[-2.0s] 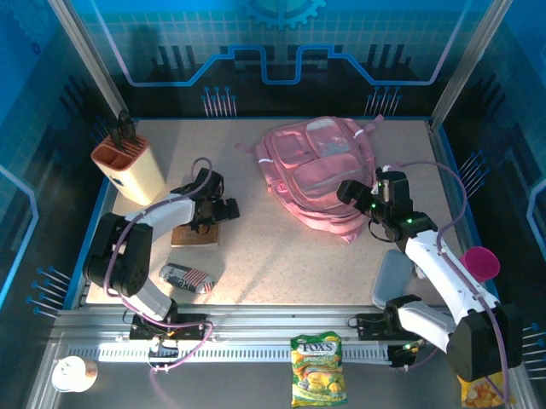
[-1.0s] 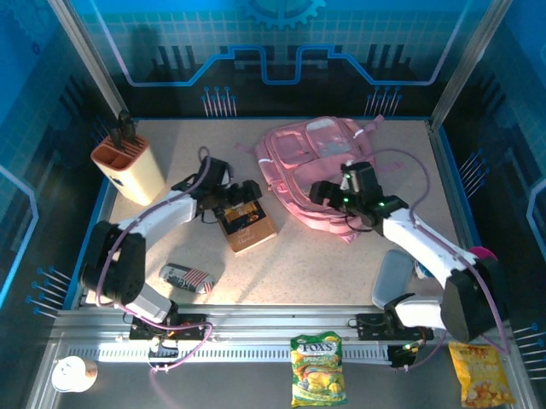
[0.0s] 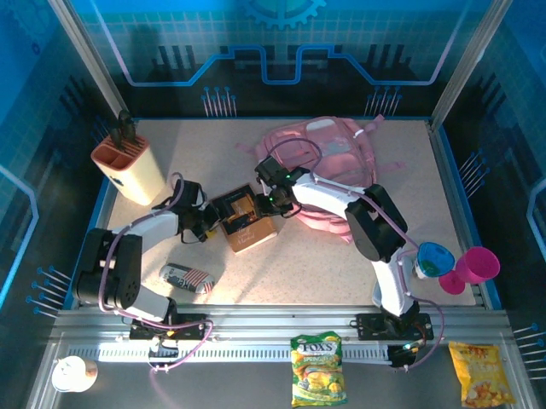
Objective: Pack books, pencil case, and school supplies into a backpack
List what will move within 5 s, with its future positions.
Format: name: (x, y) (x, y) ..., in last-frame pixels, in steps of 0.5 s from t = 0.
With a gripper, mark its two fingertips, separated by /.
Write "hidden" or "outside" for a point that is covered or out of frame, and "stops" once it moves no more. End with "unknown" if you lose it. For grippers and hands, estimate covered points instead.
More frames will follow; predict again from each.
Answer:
brown and black book: (244, 219) (244, 219) (245, 217) (247, 214) (249, 214) (249, 214) (249, 210) (250, 210) (242, 191) (234, 173) (234, 164)
robot's left gripper: (224, 230)/(239, 214) (227, 231)/(240, 217) (231, 229)/(240, 218) (233, 224)/(239, 216) (235, 225)/(240, 218) (235, 228)/(242, 219) (240, 223)/(244, 216) (245, 222)/(249, 217) (240, 211)/(242, 209) (230, 187)/(231, 184) (251, 176)/(251, 173)
robot's right gripper: (261, 210)/(271, 208) (264, 214)/(271, 213) (265, 214)/(271, 213) (269, 213)/(272, 212) (273, 210)/(275, 210) (274, 210)/(275, 210) (274, 210)/(275, 210) (274, 210)/(276, 210) (274, 212)/(285, 212) (277, 188)/(294, 198) (270, 172)/(276, 189)

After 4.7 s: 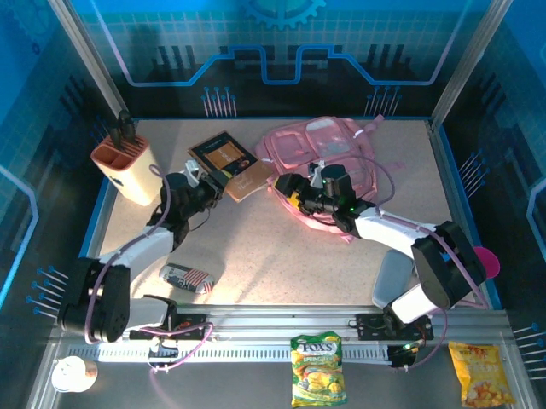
brown and black book: (230, 166) (236, 163) (241, 159) (263, 157) (307, 157) (339, 167) (370, 177) (392, 184) (400, 185) (399, 186) (392, 186)
robot's left gripper: (236, 179)/(237, 177) (251, 171)/(251, 169) (253, 171)/(253, 168) (250, 176)/(252, 167) (261, 177)/(275, 168) (309, 190)/(333, 200) (325, 191)/(339, 204) (326, 194)/(335, 203) (331, 195)/(332, 196) (322, 176)/(322, 177) (320, 164)/(321, 164)
robot's right gripper: (277, 180)/(289, 194) (269, 172)/(275, 190) (265, 165)/(266, 178) (270, 167)/(271, 170) (320, 168)/(322, 170) (376, 178)/(378, 181) (393, 193)/(395, 196) (396, 195)/(398, 198) (402, 197)/(404, 199) (409, 200)/(411, 203) (412, 207)/(415, 210)

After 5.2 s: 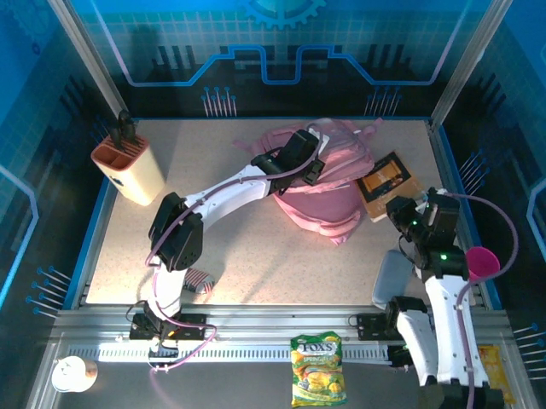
brown and black book: (389, 186) (361, 181) (333, 176) (311, 172) (314, 172) (316, 171) hidden hidden hidden hidden hidden
pink backpack: (317, 176) (318, 178) (319, 179) (319, 180) (319, 180) (318, 181) (316, 182) (316, 182) (316, 182) (300, 181) (281, 176)
robot's left gripper: (322, 165)/(322, 165) (324, 159)/(324, 159) (324, 157)/(324, 157) (322, 158)/(322, 158) (319, 157)/(320, 157) (317, 164)/(325, 166) (272, 185)/(288, 181) (258, 193)/(270, 184) (271, 184)/(274, 181) (256, 189)/(256, 189) (243, 197)/(243, 197)
robot's right gripper: (395, 199)/(397, 202) (356, 188)/(357, 191) (340, 188)/(341, 191) (327, 176)/(328, 180) (329, 176)/(333, 191) (368, 190)/(378, 208) (365, 187)/(383, 207) (357, 189)/(376, 209) (345, 196)/(360, 213) (323, 194)/(338, 206) (312, 182)/(330, 191)

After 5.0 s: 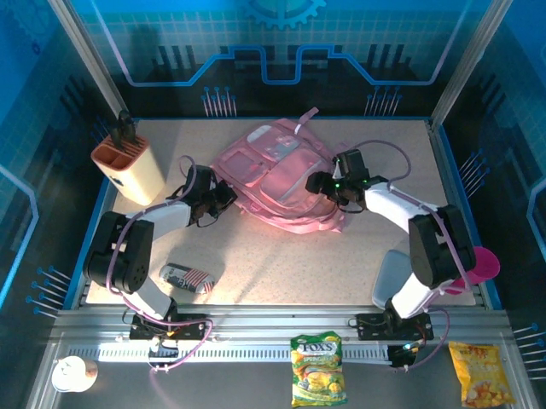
pink backpack: (281, 176) (283, 175) (286, 174) (288, 172) (287, 170) (288, 166) (291, 165) (293, 165) (294, 166) (291, 166) (279, 164)
robot's left gripper: (243, 197)/(243, 197) (250, 198)/(250, 198) (254, 201)/(254, 200) (254, 200)/(255, 200) (254, 198)/(254, 197) (256, 193)/(256, 192) (266, 195)/(266, 195) (269, 195)/(269, 195) (269, 195)/(269, 195) (260, 194)/(260, 194) (238, 197)/(245, 187)
robot's right gripper: (312, 183)/(330, 191) (296, 206)/(316, 209) (255, 220)/(264, 219) (254, 210)/(264, 210) (256, 205)/(263, 205) (259, 200)/(263, 200) (276, 202)/(278, 203) (292, 206)/(296, 206) (290, 204)/(294, 204) (324, 211)/(326, 211) (294, 207)/(295, 207)

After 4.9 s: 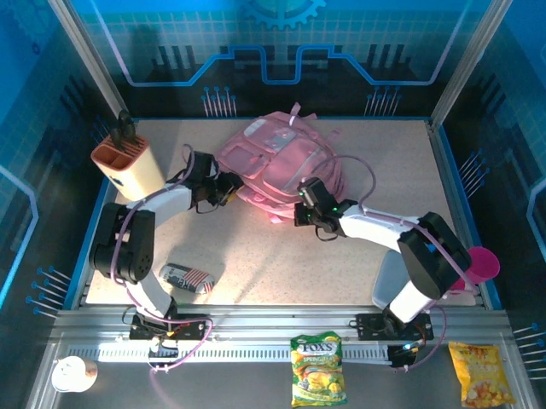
pink backpack: (282, 164) (271, 164) (263, 163) (263, 165) (265, 165) (275, 167) (278, 170) (282, 173) stops
robot's left gripper: (243, 194)/(249, 185) (239, 214)/(245, 199) (244, 209)/(249, 198) (248, 201)/(248, 200) (250, 200)/(250, 200) (250, 193)/(251, 191) (226, 199)/(235, 187) (239, 217)/(251, 206) (244, 218)/(252, 210) (247, 215)/(249, 213) (246, 213)/(248, 211)
robot's right gripper: (303, 207)/(304, 207) (262, 210)/(263, 210) (261, 211)/(261, 211) (282, 211)/(282, 211) (310, 205)/(311, 205) (298, 224)/(299, 224) (260, 225)/(260, 225) (258, 225)/(258, 225) (258, 225)/(259, 225) (285, 217)/(286, 217) (304, 210)/(304, 210)

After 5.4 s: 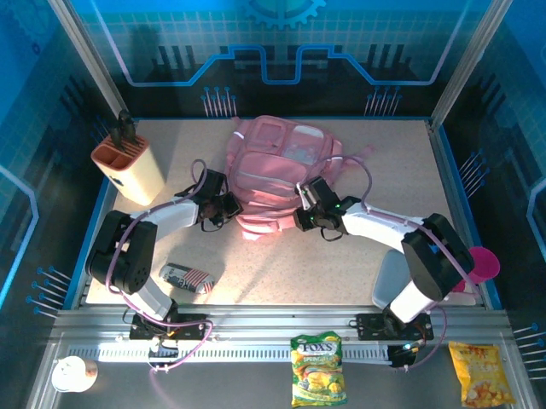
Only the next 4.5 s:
pink backpack: (282, 173) (282, 173) (282, 173) (279, 173) (276, 179) (278, 187) stops
robot's left gripper: (245, 213)/(247, 211) (245, 213)/(247, 211) (245, 213)/(247, 211) (243, 210)/(244, 209) (240, 218)/(242, 217) (241, 235)/(252, 229) (248, 203)/(270, 204) (275, 197)/(291, 212) (286, 204)/(295, 221) (289, 205)/(293, 216)
robot's right gripper: (300, 214)/(306, 213) (299, 216)/(305, 214) (302, 211)/(303, 211) (323, 202)/(324, 202) (338, 191)/(339, 191) (338, 180)/(355, 184) (313, 200)/(325, 208) (305, 200)/(313, 209) (311, 210)/(317, 218) (314, 209)/(320, 216)

